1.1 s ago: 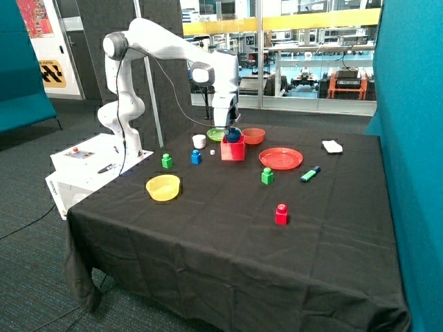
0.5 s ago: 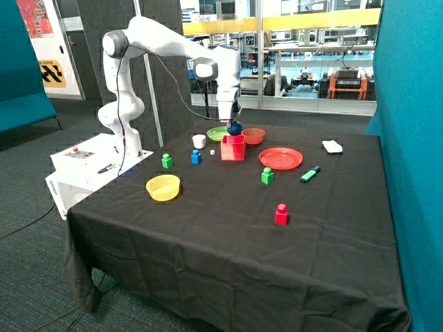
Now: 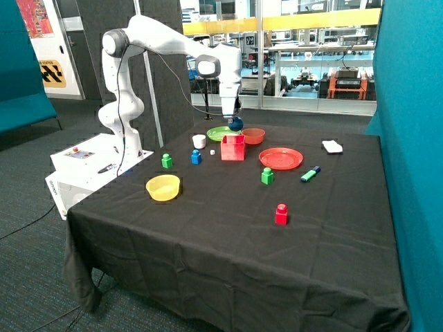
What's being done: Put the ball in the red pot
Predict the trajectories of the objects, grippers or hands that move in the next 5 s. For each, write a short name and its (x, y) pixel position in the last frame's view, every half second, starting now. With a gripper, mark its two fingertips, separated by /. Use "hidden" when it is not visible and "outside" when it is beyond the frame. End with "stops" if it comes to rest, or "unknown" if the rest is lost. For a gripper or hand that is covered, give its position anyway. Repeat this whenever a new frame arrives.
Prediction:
dark blue ball: (235, 124) (236, 122) (236, 126) (235, 131) (233, 135) (233, 138) (233, 138) (234, 138) hidden hidden hidden
gripper: (231, 122)/(232, 122) (233, 121)/(233, 120) (233, 124)/(233, 123) (231, 129)/(231, 128) (229, 133)/(230, 133) (228, 136)/(229, 136) (229, 137)/(229, 136) (230, 136)/(230, 135) (230, 136)/(231, 133) (230, 137)/(231, 131) (225, 134)/(227, 128)

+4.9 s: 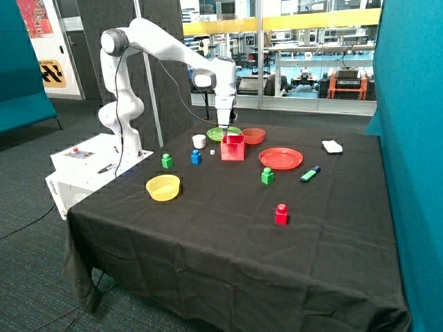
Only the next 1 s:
gripper: (226, 135)/(228, 129) (220, 132)/(223, 126) (213, 134)/(216, 128)

